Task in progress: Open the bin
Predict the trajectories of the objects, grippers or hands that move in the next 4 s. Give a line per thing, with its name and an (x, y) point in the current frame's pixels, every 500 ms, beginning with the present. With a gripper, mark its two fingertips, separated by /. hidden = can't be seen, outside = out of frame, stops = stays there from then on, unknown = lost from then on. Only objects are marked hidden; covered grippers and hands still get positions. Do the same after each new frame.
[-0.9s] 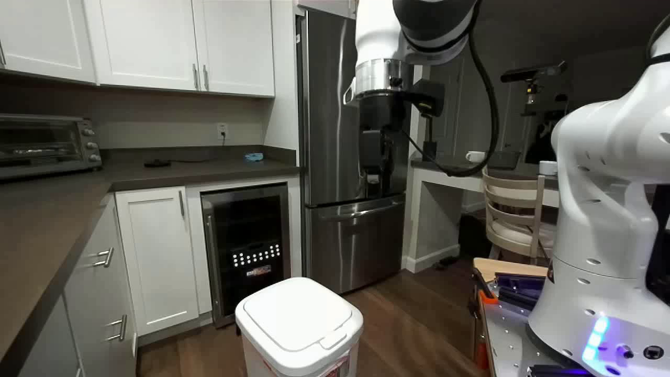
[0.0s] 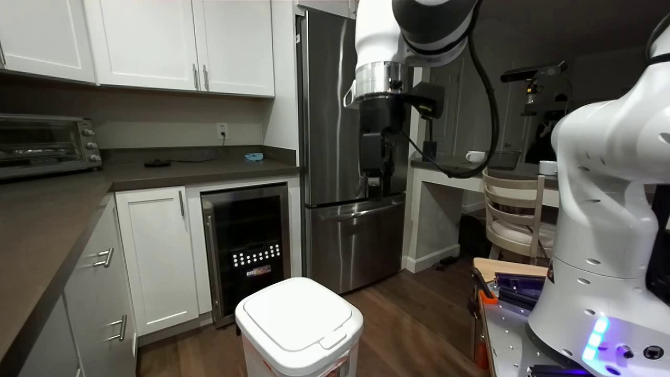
white bin lid: (297, 312) (297, 312) (297, 312) (297, 312) (297, 312) (297, 312) (291, 298) (272, 271) (271, 269)
black robot gripper: (374, 200)/(381, 193) (365, 256)/(375, 240) (350, 289)/(361, 267) (347, 304)/(355, 289) (343, 320)/(349, 311) (342, 333)/(345, 330) (343, 340)/(347, 337) (338, 343)/(342, 339) (339, 341)/(347, 331)

